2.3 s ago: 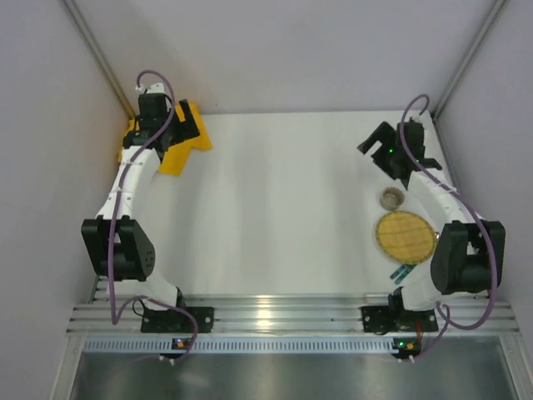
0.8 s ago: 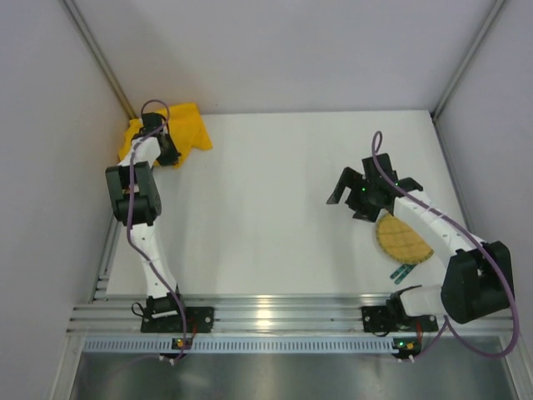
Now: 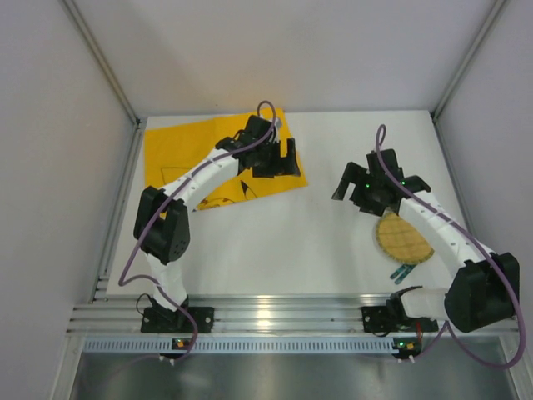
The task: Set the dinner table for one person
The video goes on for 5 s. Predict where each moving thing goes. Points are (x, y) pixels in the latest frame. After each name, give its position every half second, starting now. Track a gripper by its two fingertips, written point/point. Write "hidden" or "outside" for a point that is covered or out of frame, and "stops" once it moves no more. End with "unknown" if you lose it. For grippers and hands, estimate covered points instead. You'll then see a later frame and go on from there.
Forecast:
yellow cloth placemat: (222, 161) (234, 167) (234, 167) (244, 175) (266, 194) (279, 204) stops
small grey cup: hidden (391, 198) hidden hidden hidden (391, 198) (391, 198) (395, 196) (400, 193) stops
robot's left gripper: (273, 175)/(298, 173) (232, 173)/(258, 167) (208, 198)/(236, 192) (205, 205)/(233, 199) (208, 210)/(236, 204) (216, 212)/(242, 206) (216, 210)/(243, 204) (215, 213)/(241, 208) stops
robot's right gripper: (334, 196)/(360, 208) (324, 187)/(349, 198) (300, 163)/(322, 173) (300, 185)/(302, 186) (332, 223)/(332, 223) (343, 238)/(369, 244) (387, 201)/(416, 213) (393, 202)/(415, 213) (396, 193)/(410, 201) (411, 184)/(425, 194) (409, 200)/(418, 206)

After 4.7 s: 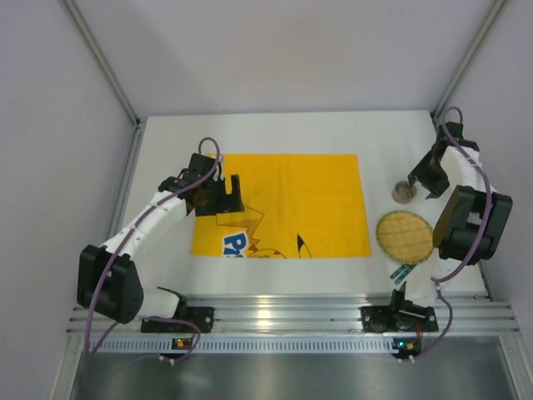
small grey cup: (404, 193) (389, 183) (353, 159) (341, 164) (340, 169) stops
round woven plate: (406, 237) (406, 237) (406, 237) (406, 237) (406, 237) (406, 237) (406, 237) (397, 228) (382, 189) (380, 184) (380, 184)
robot's left gripper: (216, 213)/(243, 210) (217, 212)/(244, 209) (217, 212)/(244, 209) (212, 210)/(239, 207) (212, 214)/(239, 211) (306, 210)/(328, 212) (330, 222)/(350, 224) (309, 225)/(331, 228) (298, 223)/(322, 226) (297, 223)/(321, 227) (263, 204)/(291, 208)
robot's right gripper: (413, 187)/(427, 197) (412, 204)/(413, 205) (372, 171)/(373, 171) (347, 174)/(348, 175) (354, 172)/(374, 181) (391, 217)/(414, 234) (407, 223)/(426, 243) (390, 222)/(405, 239) (378, 174)/(392, 189) (414, 173)/(426, 192) (393, 196)/(400, 213)

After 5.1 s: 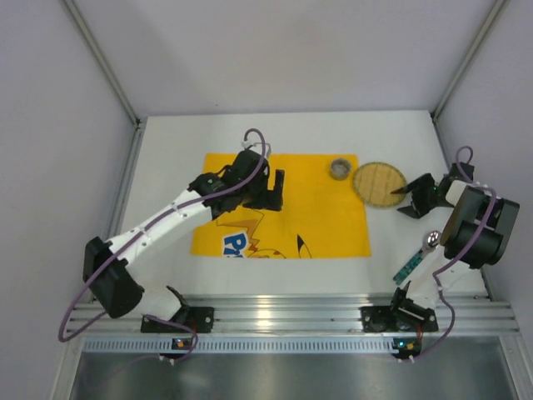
round woven plate: (380, 184) (376, 176) (344, 181) (300, 189) (274, 194) (276, 198) stops
green-handled spoon: (418, 257) (418, 257) (418, 257) (418, 257) (418, 257) (418, 257) (418, 257) (418, 257) (412, 251) (379, 210) (371, 198)
green-handled fork: (416, 255) (416, 255) (416, 255) (416, 255) (416, 255) (416, 255) (416, 255) (416, 255) (416, 255) (383, 215) (377, 202)
robot's left gripper: (252, 199)/(281, 202) (220, 202)/(250, 202) (208, 199)/(238, 198) (201, 200)/(232, 197) (190, 212)/(221, 208) (188, 214)/(220, 211) (200, 215)/(230, 212) (204, 209)/(234, 207) (197, 218)/(227, 215) (196, 224)/(226, 219) (196, 225)/(226, 220)
robot's right gripper: (392, 194)/(398, 209) (394, 190)/(394, 191) (399, 150)/(400, 151) (298, 182)/(299, 183) (294, 199)/(295, 199) (299, 201)/(313, 206) (395, 208)/(411, 221) (416, 247)/(430, 262) (420, 249)/(420, 250) (380, 200)/(382, 201) (381, 180)/(401, 186)

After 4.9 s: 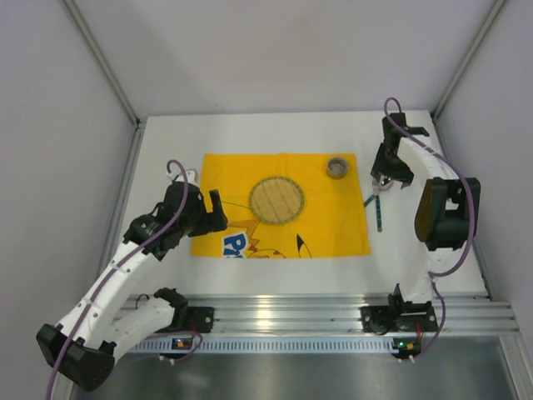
green-handled spoon: (371, 198) (371, 198) (371, 198) (373, 198) (376, 197) (383, 193) (358, 171) (326, 191) (324, 203) stops
green-handled fork: (377, 202) (377, 202) (377, 202) (379, 202) (386, 202) (394, 202) (396, 202) (396, 202) hidden (396, 202) (398, 202)
robot's left gripper: (196, 225)/(225, 220) (199, 225)/(229, 221) (196, 224)/(226, 219) (196, 226)/(226, 222) (197, 228)/(227, 224) (196, 228)/(226, 224) (196, 228)/(226, 224) (192, 224)/(222, 220) (184, 227)/(215, 222) stops
robot's right gripper: (381, 181)/(401, 187) (367, 190)/(379, 195) (361, 199)/(372, 203) (366, 200)/(375, 204) (373, 196)/(382, 201) (381, 196)/(382, 197) (387, 154)/(388, 155) (329, 194)/(330, 194) (320, 201)/(328, 201) (345, 181)/(360, 183) (399, 210)/(412, 215)

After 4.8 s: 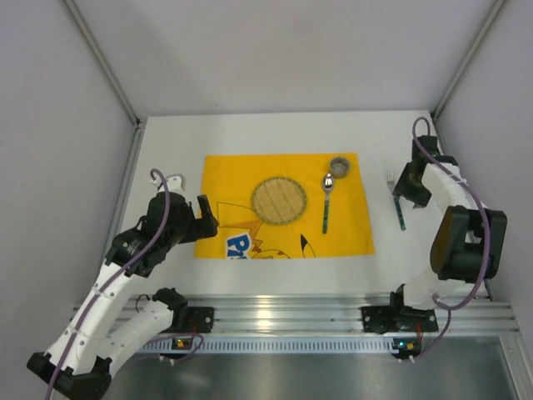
green-handled fork: (396, 202) (402, 201) (375, 182) (337, 168) (324, 167) (304, 166) (254, 182) (237, 196) (235, 201) (232, 206) (232, 206)
robot's left gripper: (185, 227)/(216, 222) (186, 227)/(216, 222) (204, 212)/(233, 209) (287, 184)/(311, 190) (314, 194)/(321, 196) (314, 197)/(314, 197) (240, 199)/(240, 199) (234, 217)/(234, 217) (233, 223)/(234, 223) (227, 226)/(234, 222) (213, 197)/(227, 191)
robot's right gripper: (399, 200)/(413, 206) (397, 209)/(406, 213) (392, 202)/(392, 202) (331, 179)/(332, 179) (319, 181)/(320, 181) (304, 171)/(325, 182) (307, 138)/(333, 150) (308, 154)/(333, 166) (310, 167)/(336, 178) (311, 169)/(336, 180) (309, 163)/(333, 172)

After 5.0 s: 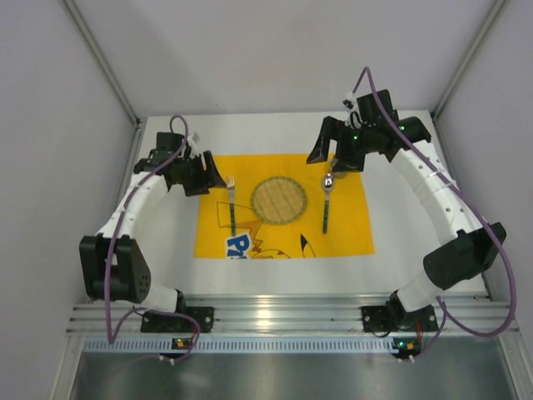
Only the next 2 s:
robot's left gripper: (209, 192)/(226, 186) (172, 190)/(201, 187) (177, 213)/(204, 213) (181, 193)/(207, 194) (179, 195)/(206, 194)
robot's right gripper: (308, 162)/(332, 169) (310, 181)/(339, 176) (315, 187)/(344, 179) (325, 197)/(354, 188) (329, 197)/(359, 194)

